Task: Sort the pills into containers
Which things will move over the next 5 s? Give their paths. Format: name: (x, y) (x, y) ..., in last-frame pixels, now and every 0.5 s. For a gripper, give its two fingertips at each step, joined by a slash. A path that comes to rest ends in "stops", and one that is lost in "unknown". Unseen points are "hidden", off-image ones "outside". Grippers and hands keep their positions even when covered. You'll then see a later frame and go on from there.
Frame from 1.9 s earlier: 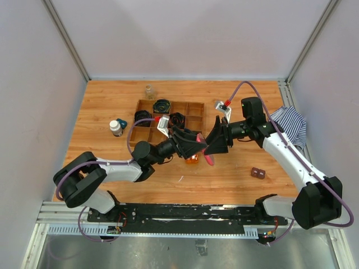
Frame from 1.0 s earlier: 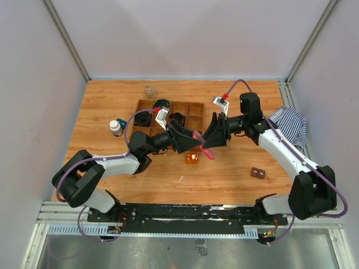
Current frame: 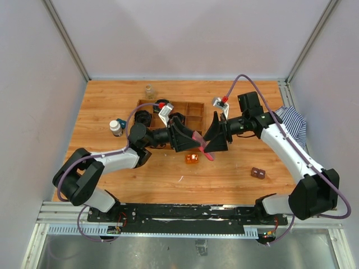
pink pill organizer with clear lid: (204, 146) (202, 145) (202, 146) (205, 142) (206, 140) (207, 140) (207, 136) (207, 131) stops
robot's left gripper: (200, 137)/(200, 143) (200, 138)/(200, 143) (194, 129)/(195, 139) (193, 137)/(201, 161) (197, 130)/(208, 152) (196, 130)/(208, 151) (197, 137)/(204, 150) (207, 136)/(213, 144) (210, 135)/(214, 141) stops
robot's right gripper: (204, 150)/(202, 141) (200, 150)/(200, 143) (201, 150)/(199, 143) (205, 142)/(204, 139) (205, 140)/(203, 138) (205, 139)/(204, 137) (206, 137)/(205, 131) (205, 134)/(204, 126) (205, 134)/(204, 126) stops

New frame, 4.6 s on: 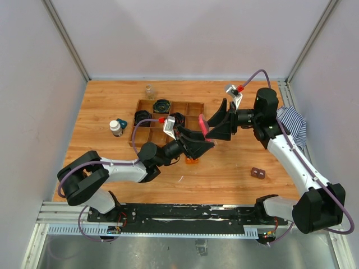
robot's left gripper: (210, 136)/(213, 143) (211, 137)/(214, 144) (211, 138)/(214, 145) (211, 139)/(214, 145) (211, 138)/(213, 144) (210, 137)/(211, 143) (209, 140)/(210, 146) (211, 139)/(212, 145) (208, 139)/(208, 144) (207, 140)/(206, 146) (206, 140)/(205, 145)
robot's right gripper: (206, 135)/(204, 126) (208, 136)/(206, 126) (208, 137)/(207, 129) (208, 137)/(207, 129) (208, 138)/(207, 130) (208, 135)/(205, 129) (209, 139)/(205, 131) (204, 141)/(203, 129) (203, 138)/(201, 131) (204, 140)/(201, 132) (211, 135)/(210, 128)

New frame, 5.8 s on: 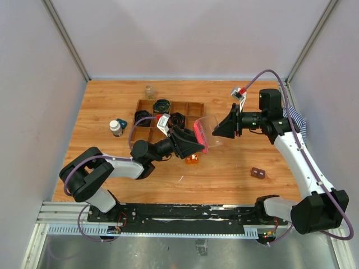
pink pill organizer with clear lid: (206, 134) (206, 136) (216, 148) (225, 154) (227, 154) (224, 154) stops
robot's left gripper: (205, 142)/(204, 146) (201, 140)/(202, 148) (184, 138)/(190, 149) (177, 148)/(186, 156) (170, 147)/(180, 155) (168, 148)/(178, 156) (165, 138)/(178, 145) (144, 95)/(159, 95) (138, 92)/(153, 89) (140, 90)/(154, 87) (146, 91)/(153, 90)
robot's right gripper: (213, 132)/(214, 129) (214, 131)/(214, 131) (223, 137)/(224, 137) (234, 143)/(234, 142) (226, 144)/(225, 142) (224, 144)/(222, 134) (222, 136)/(223, 119) (214, 138)/(219, 119) (213, 139)/(219, 122) stops

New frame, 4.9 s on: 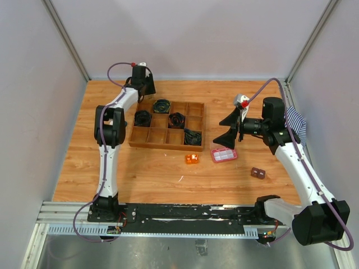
clear pill bottle: hidden (161, 84) (174, 132) (180, 147) (188, 147) (195, 148) (201, 150) (200, 154) (197, 155) (198, 156) (200, 156)
robot's left gripper: (146, 91)/(153, 90) (151, 76)/(159, 75) (175, 134)/(180, 137) (176, 142)/(180, 144) (185, 142)/(190, 144) (197, 142)/(202, 142) (198, 143)/(203, 144) (182, 140)/(192, 153) (186, 148)/(196, 167) (194, 151)/(200, 165) (198, 154)/(202, 161)
robot's right gripper: (214, 140)/(219, 124) (214, 144)/(218, 126) (216, 157)/(216, 134) (216, 158)/(216, 134) (204, 160)/(204, 137) (197, 162)/(198, 141) (197, 157)/(198, 144) (200, 162)/(199, 149) (200, 164)/(199, 152) (200, 165)/(199, 152) (201, 168)/(199, 147)

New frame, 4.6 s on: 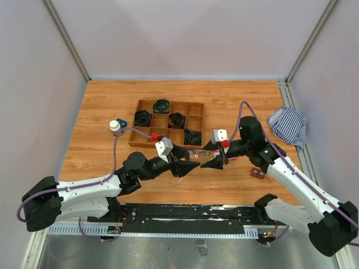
clear pill bottle: (198, 156) (201, 155) (202, 154) (202, 154) (203, 155) (203, 158) (204, 160) (204, 160) (205, 160) (205, 159) (205, 156)
robot's left gripper: (196, 154)/(200, 163) (199, 154)/(203, 161) (199, 152)/(203, 159) (199, 153)/(203, 159) (193, 148)/(199, 162) (186, 151)/(192, 173) (192, 152)/(196, 171) (192, 151)/(197, 168) (195, 157)/(197, 164) (196, 156)/(198, 162) (197, 152)/(201, 155)
robot's right gripper: (201, 165)/(199, 152) (201, 166)/(199, 144) (199, 162)/(198, 148) (199, 163)/(198, 150) (200, 166)/(198, 153) (202, 167)/(200, 154) stops

